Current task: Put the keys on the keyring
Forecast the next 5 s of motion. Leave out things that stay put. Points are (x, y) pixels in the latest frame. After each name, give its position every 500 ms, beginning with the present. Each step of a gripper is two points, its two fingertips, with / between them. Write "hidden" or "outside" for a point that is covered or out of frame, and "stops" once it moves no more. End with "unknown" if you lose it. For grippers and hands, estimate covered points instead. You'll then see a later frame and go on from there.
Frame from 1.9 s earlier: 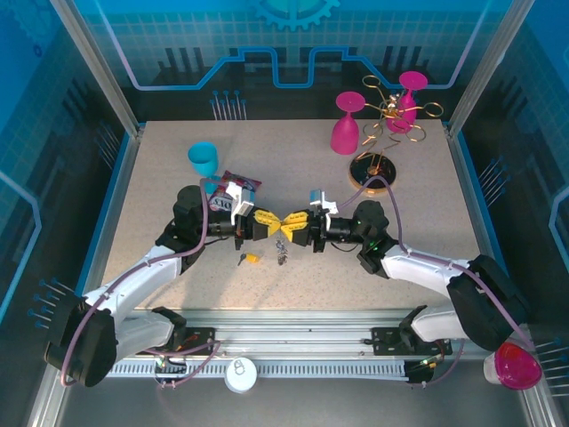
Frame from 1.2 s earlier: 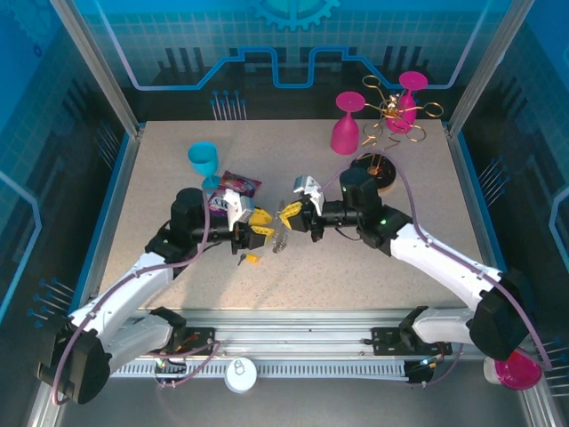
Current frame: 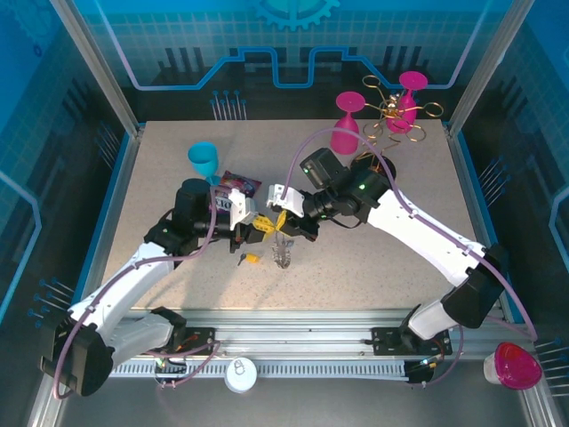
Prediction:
key with blue tag: (288, 244) (284, 241) (278, 242) (274, 247) (275, 250) (280, 251) (278, 254) (275, 256) (280, 252) (282, 247) (280, 252)
robot's left gripper: (275, 229)/(275, 229) (277, 221)/(277, 222) (276, 220)/(276, 220) (277, 220)/(277, 220) (273, 217)/(275, 227) (273, 220)/(274, 228) stops
robot's right gripper: (279, 229)/(279, 229) (293, 233)/(295, 224) (283, 224)/(284, 216) (280, 222)/(280, 222) (280, 219)/(280, 219) (280, 227)/(280, 226) (279, 227)/(279, 226) (279, 228)/(279, 225) (290, 230)/(292, 221) (281, 225)/(282, 220) (280, 222)/(280, 221)

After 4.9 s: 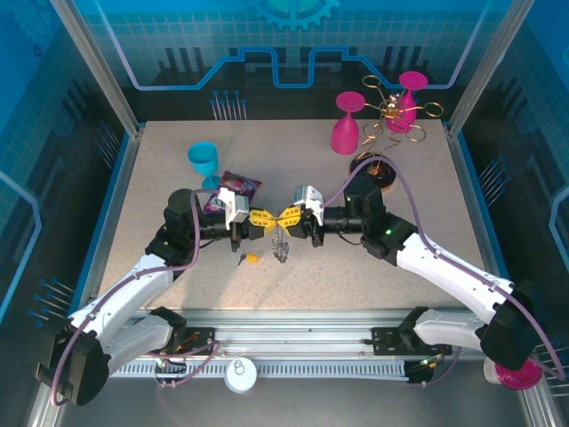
metal keyring plate with rings: (279, 240) (274, 243) (273, 246) (274, 241) (256, 221) (229, 209) (225, 206) (226, 210) (224, 209) (236, 213) (240, 214)
key with yellow tag: (249, 259) (249, 259) (249, 259) (249, 259) (249, 259) (249, 259) (249, 259) (248, 261) (256, 263) (287, 272) (295, 275)
key with blue tag: (281, 251) (274, 254) (273, 256) (276, 253) (260, 230) hidden hidden hidden hidden (236, 224) (234, 224)
robot's left gripper: (276, 222)/(276, 222) (275, 223)/(275, 226) (273, 232)/(273, 232) (268, 220)/(268, 220) (248, 201)/(248, 201) (215, 194)/(215, 194) (212, 193)/(212, 193) (212, 194)/(212, 194) (213, 192)/(213, 192) (226, 196)/(227, 197) (231, 198)/(231, 198)
robot's right gripper: (280, 223)/(280, 220) (277, 223)/(277, 223) (276, 233)/(277, 224) (301, 215)/(305, 209) (286, 240)/(292, 237) (252, 255)/(262, 252) (249, 258)/(258, 256) (252, 262)/(256, 261) (262, 266)/(262, 266) (297, 282)/(305, 279) (299, 268)/(308, 265)

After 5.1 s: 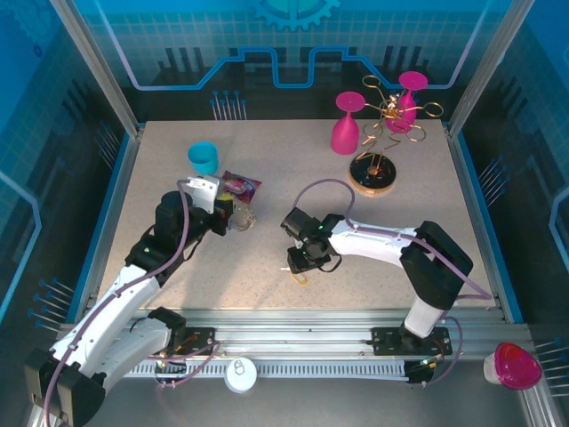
metal keyring plate with rings: (240, 214) (240, 216) (241, 217) (243, 219) (246, 222) (266, 246) (270, 253) (268, 249) stops
key with yellow tag: (295, 275) (295, 275) (295, 276) (293, 266) (290, 250) (298, 238) (277, 238) (270, 238) (269, 235) stops
key with blue tag: (233, 224) (233, 226) (233, 227) (234, 228) (236, 228) (269, 255) (272, 262) (268, 259) stops
robot's left gripper: (231, 198)/(232, 198) (232, 198)/(232, 198) (232, 199)/(232, 199) (232, 200)/(232, 200) (238, 206)/(239, 206) (259, 228)/(259, 228) (266, 235)/(266, 236) (266, 233)/(266, 233) stops
robot's right gripper: (296, 267)/(305, 265) (293, 271)/(300, 269) (293, 271)/(297, 270) (293, 268)/(293, 268) (292, 247)/(292, 247) (300, 232)/(300, 232) (280, 231)/(280, 231) (272, 231)/(272, 230) (272, 227)/(272, 226) stops

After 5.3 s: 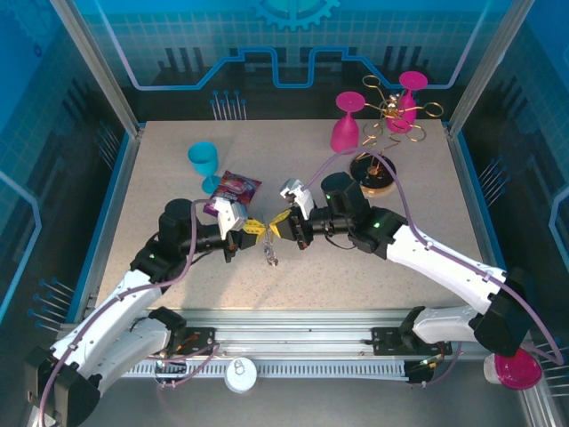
robot's right gripper: (273, 225)/(273, 225) (273, 224)/(273, 224) (274, 225)/(279, 219) (288, 220)/(294, 211) (278, 235)/(281, 222) (275, 228)/(275, 227) (274, 232)/(274, 232) (284, 233)/(287, 223) (276, 230)/(278, 223) (277, 227)/(277, 227) (279, 225)/(279, 225)

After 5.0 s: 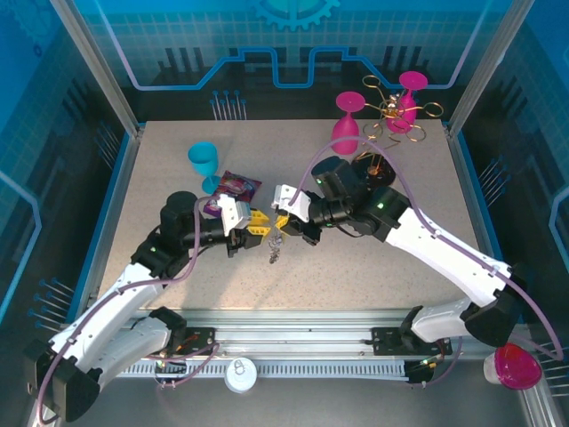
robot's left gripper: (269, 221)/(271, 229) (270, 224)/(271, 229) (270, 226)/(271, 226) (271, 223)/(271, 224) (271, 223)/(271, 223) (268, 220)/(270, 228) (270, 227)/(270, 230) (270, 228)/(270, 228) (269, 221)/(269, 221) (269, 217)/(269, 217) (269, 212)/(269, 212)

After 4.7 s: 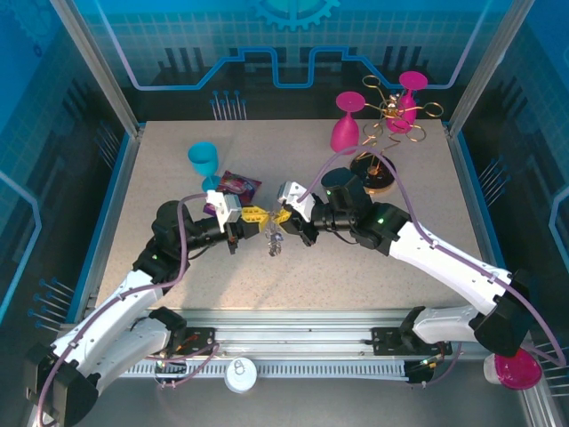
key with yellow tag: (270, 236) (272, 234) (272, 237) (271, 240) (273, 241) (267, 244) (272, 246) stops
key with blue tag: (277, 238) (276, 239) (273, 241) (270, 243) (277, 245) (275, 246) (276, 248) (281, 249) (273, 247) stops
robot's left gripper: (268, 215)/(268, 215) (269, 210)/(269, 210) (270, 212)/(270, 212) (272, 217)/(272, 217) (269, 215)/(271, 221) (267, 221)/(269, 226) (267, 222)/(270, 229) (269, 226)/(269, 227) stops
robot's right gripper: (277, 220)/(278, 220) (278, 226)/(280, 221) (283, 220)/(286, 208) (276, 218)/(276, 215) (277, 216)/(277, 215) (275, 223)/(275, 222) (276, 224)/(276, 223) (272, 226)/(272, 225) (280, 228)/(283, 217) (274, 225)/(275, 219) (275, 223)/(275, 222)

